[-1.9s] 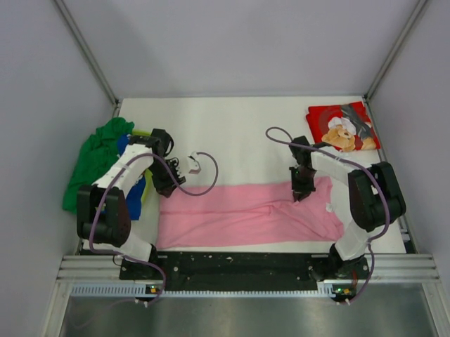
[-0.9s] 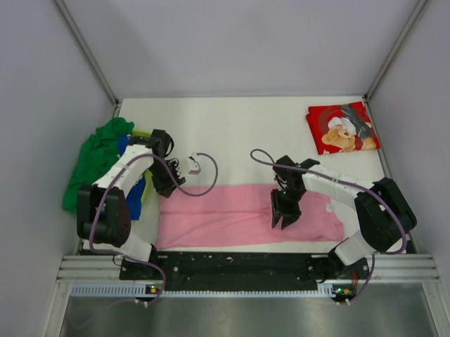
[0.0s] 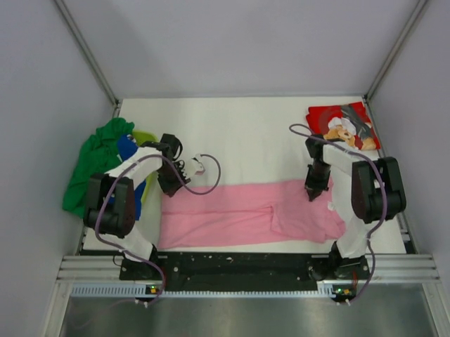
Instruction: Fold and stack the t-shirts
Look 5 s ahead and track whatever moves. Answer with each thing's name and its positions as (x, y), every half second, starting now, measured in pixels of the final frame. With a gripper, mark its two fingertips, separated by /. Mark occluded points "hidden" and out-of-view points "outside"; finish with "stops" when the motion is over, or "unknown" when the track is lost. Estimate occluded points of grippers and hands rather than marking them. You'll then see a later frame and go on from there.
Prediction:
pink t-shirt: (250, 213) (240, 187) (237, 182) (240, 177) (243, 178) (244, 177) (246, 175) (248, 164) (248, 157) (249, 152) (249, 150)
robot's left gripper: (171, 193)/(173, 196) (165, 218)/(167, 222) (174, 201)/(176, 205) (191, 218)/(191, 223) (212, 214)/(210, 224) (200, 235)/(196, 244) (198, 236)/(194, 245) (202, 229)/(202, 229) (219, 168)/(219, 168) (219, 153)/(219, 153) (222, 147)/(222, 147)
robot's right gripper: (312, 199)/(312, 199) (280, 139)/(280, 139) (291, 148)/(292, 148) (277, 130)/(278, 130) (267, 119)/(280, 119) (259, 220)/(258, 197) (261, 253)/(252, 238) (256, 236)/(256, 235) (271, 179)/(271, 178) (273, 162)/(273, 162) (274, 157)/(274, 157)

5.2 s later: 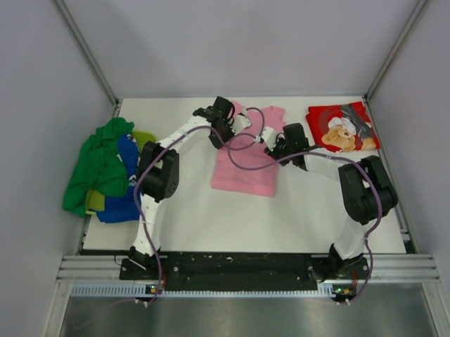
pink t-shirt: (250, 150) (250, 150) (251, 148) (249, 159) (245, 178) (243, 191) (244, 180) (245, 178) (246, 177) (245, 176) (240, 171)
robot's left gripper: (220, 145)/(221, 147) (215, 152)/(217, 159) (219, 180)/(218, 191) (217, 186)/(217, 186) (202, 216)/(202, 216) (207, 184)/(207, 184) (222, 151)/(222, 151) (229, 142)/(231, 146) (216, 137)/(221, 144) (212, 160)/(216, 165) (203, 162)/(207, 165)
robot's right gripper: (274, 157)/(277, 152) (269, 165)/(274, 150) (270, 200)/(269, 184) (270, 194)/(270, 193) (269, 223)/(268, 222) (275, 197)/(276, 196) (281, 171)/(281, 171) (284, 168)/(286, 167) (282, 158)/(296, 159) (263, 172)/(274, 181) (265, 168)/(265, 168)

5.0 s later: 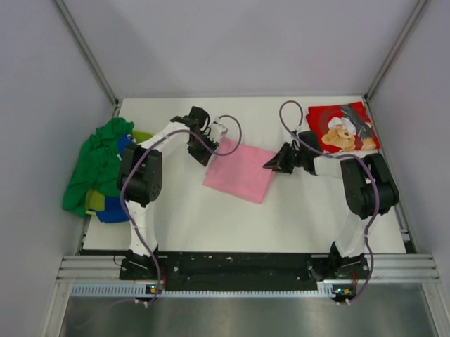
pink t-shirt: (240, 171) (263, 155) (302, 142) (326, 128) (331, 126) (336, 126) (339, 126) stops
robot's left gripper: (202, 161)/(206, 165) (182, 144)/(188, 148) (180, 148)/(186, 153) (179, 149)/(186, 155) (179, 150)/(186, 156) (179, 148)/(186, 155) (178, 148)/(185, 155) (170, 150)/(187, 165) (170, 168)/(188, 180) (166, 162)/(186, 171) (166, 162)/(186, 172)
robot's right gripper: (265, 166)/(265, 167) (283, 145)/(284, 145) (313, 124)/(313, 123) (339, 105)/(340, 105) (349, 102)/(350, 101) (357, 104)/(358, 104) (370, 89)/(393, 76) (323, 101)/(351, 90) (304, 159)/(329, 157) (310, 173)/(335, 174) (311, 171)/(336, 173)

